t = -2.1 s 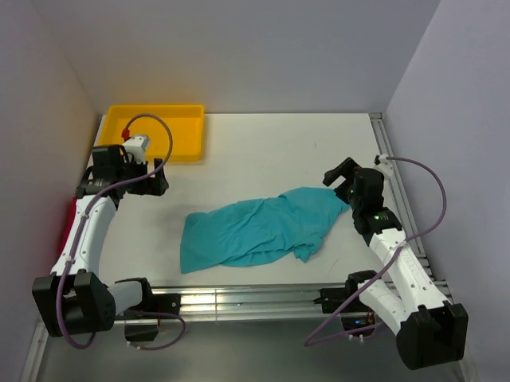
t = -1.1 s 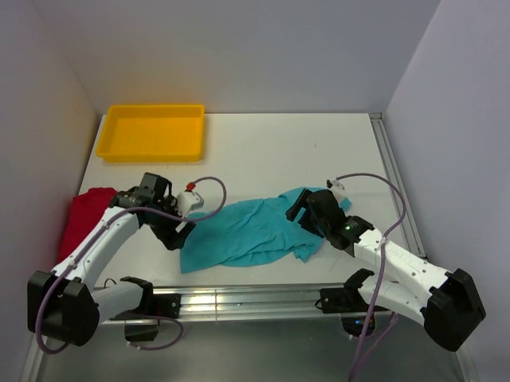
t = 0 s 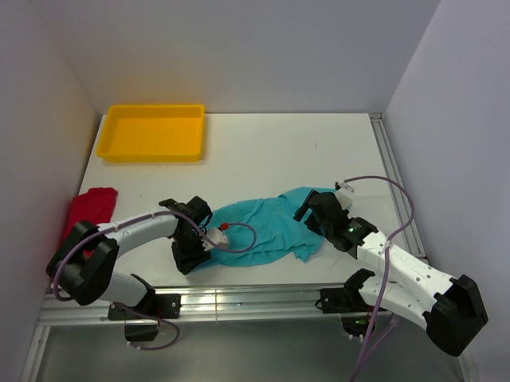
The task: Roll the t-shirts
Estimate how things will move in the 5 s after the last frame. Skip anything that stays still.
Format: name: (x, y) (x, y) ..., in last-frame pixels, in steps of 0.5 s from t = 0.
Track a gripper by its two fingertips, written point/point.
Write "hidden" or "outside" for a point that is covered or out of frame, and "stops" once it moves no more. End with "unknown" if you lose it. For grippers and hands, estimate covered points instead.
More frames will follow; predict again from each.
teal t-shirt: (261, 228) (262, 228) (267, 227) (269, 225) (267, 225) (261, 222) (257, 219) stops
robot's left gripper: (184, 262)/(187, 273) (185, 263)/(185, 263) (192, 237)/(192, 237) (196, 212)/(196, 212) (192, 198)/(192, 198) (176, 175)/(176, 175) (169, 170)/(169, 170) stops
robot's right gripper: (297, 212)/(317, 224) (299, 210)/(319, 221) (303, 204)/(324, 216) (302, 229)/(317, 238) (305, 235)/(316, 241) (304, 224)/(321, 233) (303, 223)/(317, 229) (297, 234)/(308, 239) (283, 252)/(296, 255) (290, 243)/(293, 244) (304, 209)/(304, 209)

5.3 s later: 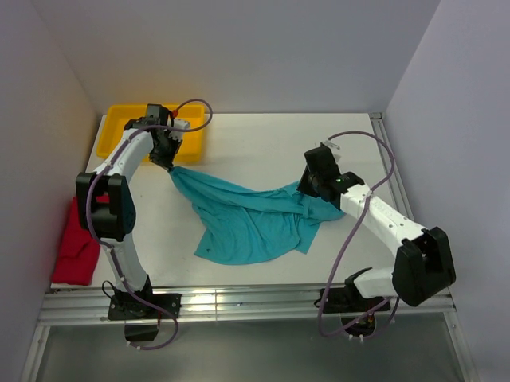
teal t-shirt: (255, 216) (253, 215) (252, 215) (252, 215) (260, 168) (277, 124) (283, 84) (295, 108) (284, 128) (282, 134) (278, 133)
yellow plastic tray: (151, 133) (151, 133) (151, 133) (151, 133) (151, 133) (151, 133) (151, 133) (151, 133) (151, 133) (150, 133) (141, 131)
robot's left gripper: (170, 169)/(170, 169) (169, 173)/(169, 173) (170, 172)/(170, 172) (171, 172)/(171, 172) (166, 107)/(166, 107) (171, 68)/(171, 68) (173, 40)/(173, 40) (186, 95)/(186, 95) (200, 118)/(200, 118) (212, 142)/(212, 142) (196, 134)/(196, 134)
robot's right gripper: (300, 186)/(303, 187) (308, 196)/(314, 198) (308, 211)/(314, 214) (312, 211)/(312, 211) (355, 111)/(355, 111) (369, 62)/(369, 62) (384, 31)/(384, 31) (366, 84)/(366, 84) (359, 109)/(359, 109) (358, 113)/(358, 113) (349, 114)/(349, 114)

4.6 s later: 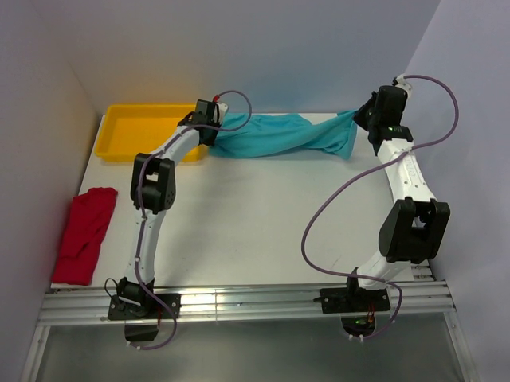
teal t-shirt: (283, 135) (277, 133) (275, 132) (279, 124) (285, 105) (283, 91) (278, 83) (274, 75) (272, 64) (281, 82) (278, 125)
yellow plastic tray: (150, 133) (137, 131) stops
robot's left gripper: (208, 141)/(208, 141) (193, 133)/(193, 133) (190, 129)/(190, 129) (190, 124)/(190, 124) (183, 73)/(183, 73) (178, 56)/(178, 56) (169, 28)/(169, 28) (157, 4)/(157, 4) (164, 16)/(164, 16) (170, 45)/(170, 45) (173, 111)/(173, 111)
robot's right gripper: (357, 113)/(357, 113) (344, 114)/(344, 114) (338, 113)/(338, 113) (341, 104)/(341, 104) (358, 59)/(358, 59) (370, 36)/(370, 36) (384, 1)/(384, 1) outside outside (380, 36)/(380, 36) (362, 131)/(362, 131)

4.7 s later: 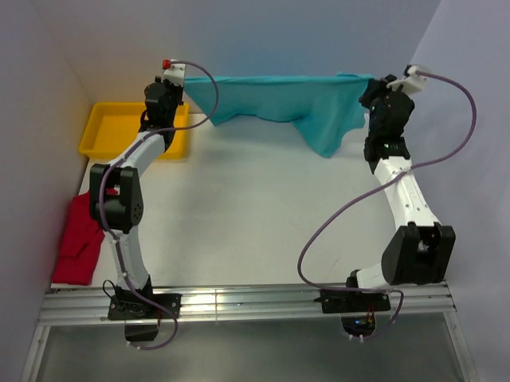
teal t-shirt: (288, 104) (268, 144) (263, 160) (262, 167) (263, 170) (262, 173) stops
robot's left gripper: (174, 79)/(174, 79) (176, 144)/(176, 144) (174, 185)/(174, 185) (172, 196)/(172, 196) (170, 197)/(170, 197) (168, 199)/(168, 199) (161, 202)/(166, 206) (159, 193)/(166, 198) (159, 196)/(165, 200) (194, 163)/(202, 168) (209, 160)/(216, 165)
robot's right gripper: (373, 79)/(373, 79) (355, 168)/(355, 168) (347, 205)/(347, 205) (341, 224)/(341, 224) (339, 232)/(339, 232) (334, 242)/(334, 242) (331, 240)/(336, 244) (337, 221)/(345, 229) (312, 223)/(319, 225) (304, 226)/(311, 228) (306, 228)/(307, 229)

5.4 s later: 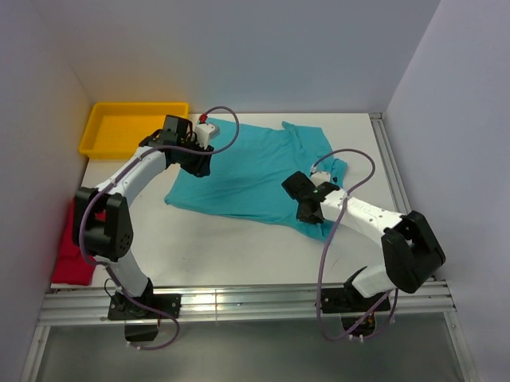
robot's left gripper: (203, 169)/(209, 173) (162, 193)/(170, 197) (157, 199)/(164, 205) (163, 200)/(169, 204) (165, 200)/(170, 202) (169, 202)/(169, 202) (166, 202)/(168, 203) (165, 204)/(168, 206) (167, 205)/(167, 205) (167, 195)/(167, 195) (168, 191)/(168, 191)
robot's right gripper: (309, 219)/(309, 219) (316, 213)/(316, 213) (324, 209)/(324, 209) (326, 207)/(326, 207) (329, 205)/(329, 205) (331, 203)/(331, 203) (331, 202)/(331, 202) (333, 202)/(333, 202) (332, 200)/(332, 200) (333, 195)/(333, 195) (336, 189)/(336, 189)

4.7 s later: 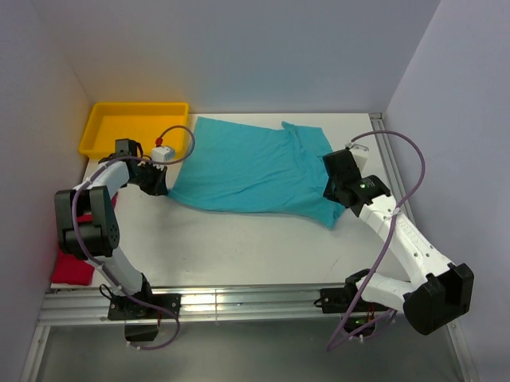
robot's left gripper: (168, 193)/(168, 193) (168, 185)/(168, 185) (174, 181)/(174, 181) (174, 175)/(174, 175) (175, 171)/(175, 171) (181, 171)/(181, 171) (180, 168)/(180, 168) (179, 168)/(183, 169) (178, 168)/(181, 169) (186, 170)/(189, 171) (188, 174)/(189, 175)
robot's right gripper: (334, 192)/(334, 192) (335, 188)/(335, 188) (334, 178)/(334, 178) (336, 175)/(336, 175) (340, 167)/(340, 167) stops

